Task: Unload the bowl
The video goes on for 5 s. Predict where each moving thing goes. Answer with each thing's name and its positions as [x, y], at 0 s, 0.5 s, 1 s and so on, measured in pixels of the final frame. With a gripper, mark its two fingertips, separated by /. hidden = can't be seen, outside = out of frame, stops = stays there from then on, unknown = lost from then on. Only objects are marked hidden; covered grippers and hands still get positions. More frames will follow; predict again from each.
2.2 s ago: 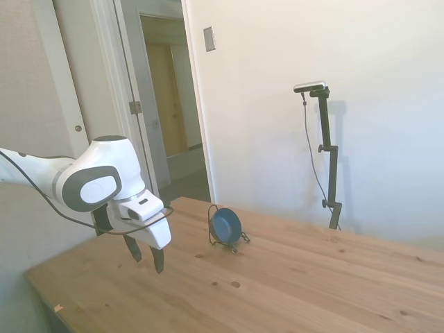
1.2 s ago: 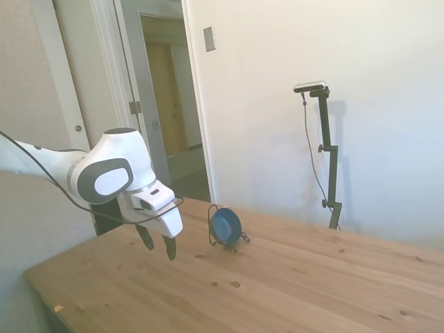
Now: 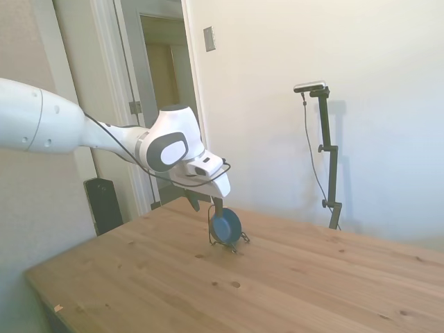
gripper: [219, 215]/[200, 209] [220, 216]/[200, 209] [219, 213]/[199, 204] [216, 213]/[196, 204] [217, 212]/[198, 203] [222, 212]/[203, 202] [224, 216]/[206, 203] [225, 223]/[206, 211] [226, 225]/[208, 212] [225, 225]/[206, 212] [222, 225]/[210, 217]

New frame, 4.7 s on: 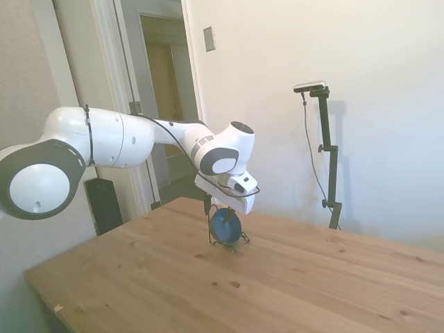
blue bowl: [225, 226] [225, 226] [225, 227] [224, 220] [208, 213] [182, 228] [177, 254] [192, 266] [198, 269] [203, 272] [207, 275]
gripper: [223, 224]/[207, 213] [219, 225]/[210, 219] [212, 218]/[210, 217] [211, 211]/[211, 211] [197, 201]/[197, 201] [167, 219]/[167, 219] [158, 246]/[158, 246] [171, 260]/[171, 260] [186, 270]/[186, 270] [189, 266]/[189, 266] [190, 261]/[183, 260]

